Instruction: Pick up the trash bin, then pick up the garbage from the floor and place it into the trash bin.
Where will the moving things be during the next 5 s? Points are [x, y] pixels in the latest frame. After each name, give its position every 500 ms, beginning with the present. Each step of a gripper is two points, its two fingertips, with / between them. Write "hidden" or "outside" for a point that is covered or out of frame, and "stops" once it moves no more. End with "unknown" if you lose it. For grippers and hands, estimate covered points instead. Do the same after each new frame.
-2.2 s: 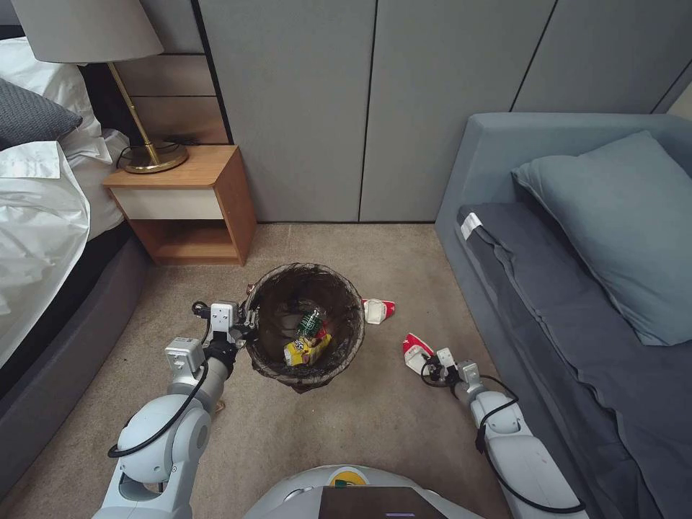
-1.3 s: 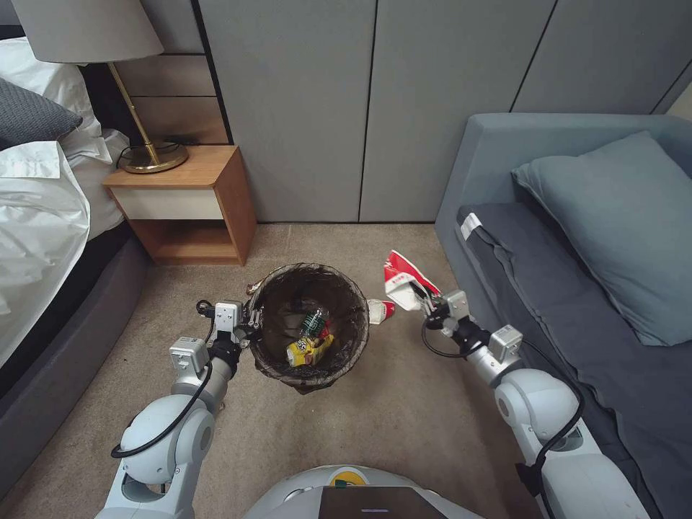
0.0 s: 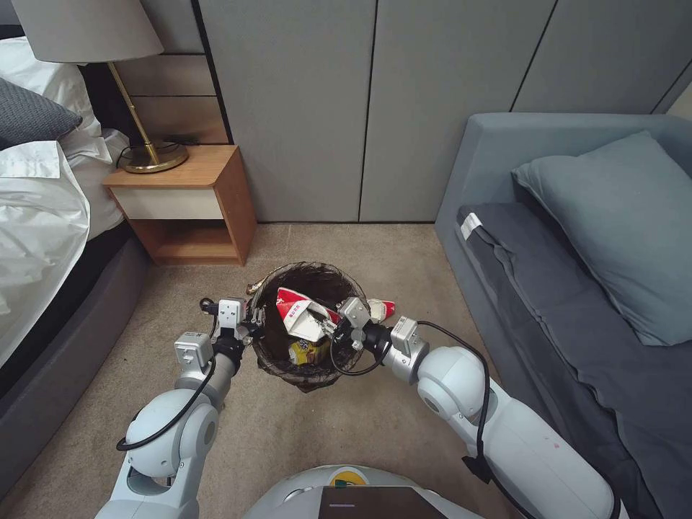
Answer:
crushed red and white paper cup: [306, 315] [304, 321] [302, 327] stops
crushed red and white paper cup: [375, 310] [375, 310] [375, 310] [376, 311] [380, 312] [385, 313] [396, 315] [408, 318] [415, 323] [418, 332] [424, 355]
long gold snack wrapper: [269, 281] [269, 281] [269, 281] [270, 281] [274, 280] [277, 279] [294, 275] [305, 274] hidden hidden hidden
robot's right gripper: [318, 302]/[308, 313] [334, 291]/[307, 320] [388, 259]/[350, 283] [461, 276]/[415, 285] [497, 298]/[448, 303] [505, 302]/[455, 306] [508, 306]/[458, 311] [507, 307]/[457, 311] [505, 311]/[456, 314] stops

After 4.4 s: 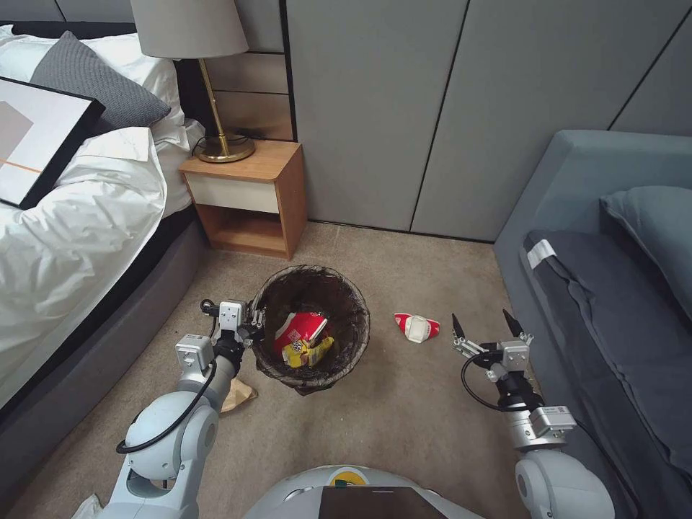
crushed red and white paper cup: [416, 328] [423, 350] [429, 373] [430, 377] [430, 377] [430, 377] [430, 377] [429, 376] [430, 374] [437, 367] [425, 327]
robot's right gripper: [503, 312]/[454, 315] [502, 312]/[453, 316] [499, 312]/[451, 316] [458, 335]/[423, 346] [440, 351]/[412, 367] [441, 365]/[414, 381] [439, 368]/[413, 383] [437, 367]/[412, 381] [429, 370]/[418, 377] [426, 369]/[426, 369] [428, 327]/[428, 327]

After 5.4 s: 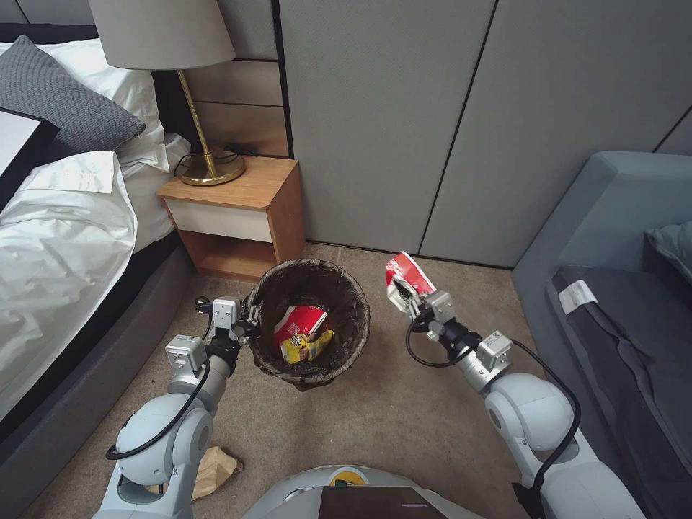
crushed red and white paper cup: [409, 283] [368, 285] [331, 302] [323, 324] [321, 334] stops
long gold snack wrapper: hidden hidden hidden hidden hidden hidden hidden [350, 314] [364, 313] [383, 316] [388, 317]
robot's right gripper: [395, 282]/[395, 282] [353, 289]/[353, 289] [319, 305]/[318, 305] [309, 305]/[304, 311] [327, 299]/[306, 324] [371, 268]/[336, 301] [445, 274]/[401, 291] [478, 300]/[431, 311] [482, 299]/[435, 309] [487, 299]/[439, 308] [498, 302]/[449, 309]

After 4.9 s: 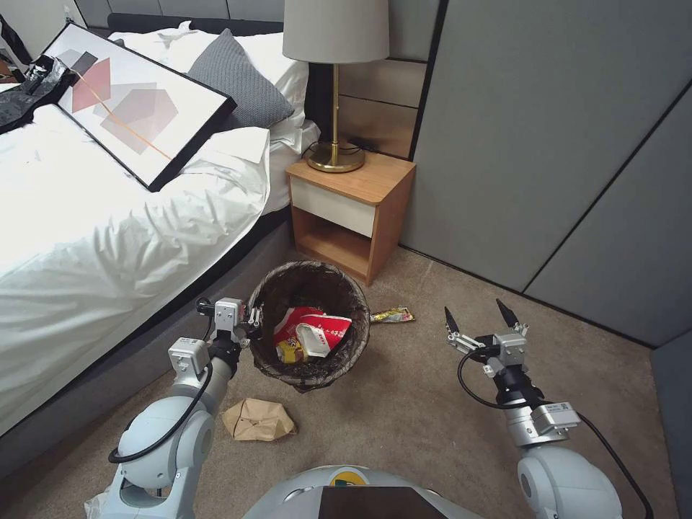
long gold snack wrapper: [388, 317] [388, 317] [392, 317] [394, 318] [397, 326] [401, 343] stops
robot's right gripper: [497, 302]/[447, 308] [500, 303]/[450, 309] [500, 305]/[451, 311] [501, 306]/[452, 311] [503, 309]/[454, 314] [499, 311]/[450, 316] [471, 312]/[431, 323] [448, 320]/[419, 337] [451, 321]/[427, 341] [425, 323]/[405, 345] [411, 327]/[393, 350]

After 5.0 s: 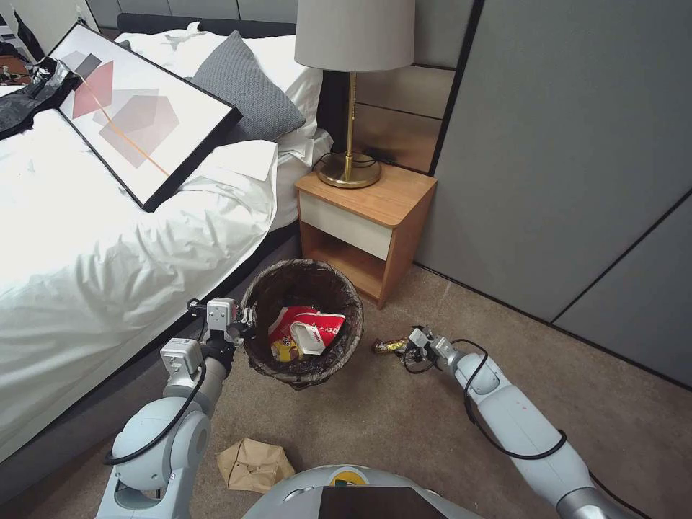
long gold snack wrapper: [402, 346] [402, 346] [402, 346] [402, 347] [401, 348] [400, 349] [401, 342] [402, 330] [403, 303] [396, 270] [358, 269]
robot's right gripper: [411, 327]/[393, 350] [404, 333]/[386, 356] [407, 340]/[388, 361] [407, 342]/[388, 363] [413, 340]/[393, 359] [407, 344]/[394, 357] [402, 349]/[400, 352] [402, 331]/[402, 331] [407, 298]/[407, 298] [402, 267]/[402, 267] [365, 265]/[365, 265]

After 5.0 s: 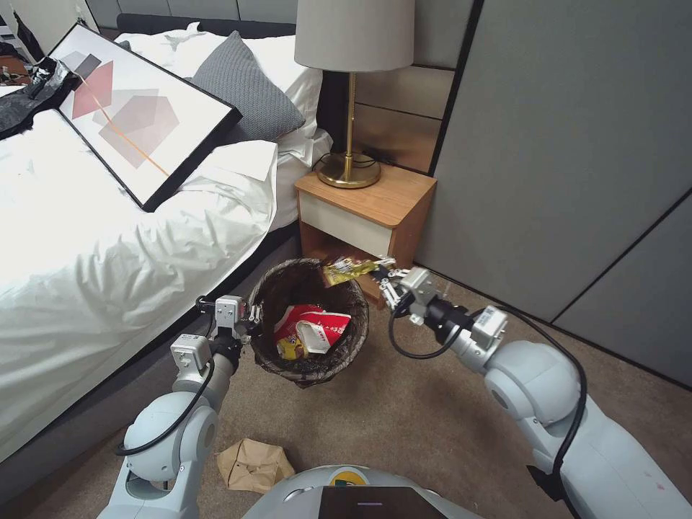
long gold snack wrapper: [358, 269] [315, 298] [297, 305] [301, 324] [305, 340] [305, 341] [304, 344] stops
robot's right gripper: [365, 265]/[365, 265] [311, 294]/[310, 294] [307, 307]/[303, 315] [318, 290]/[298, 318] [346, 269]/[314, 306] [408, 260]/[369, 284] [468, 297]/[422, 306] [484, 317]/[436, 321] [488, 317]/[440, 321] stops

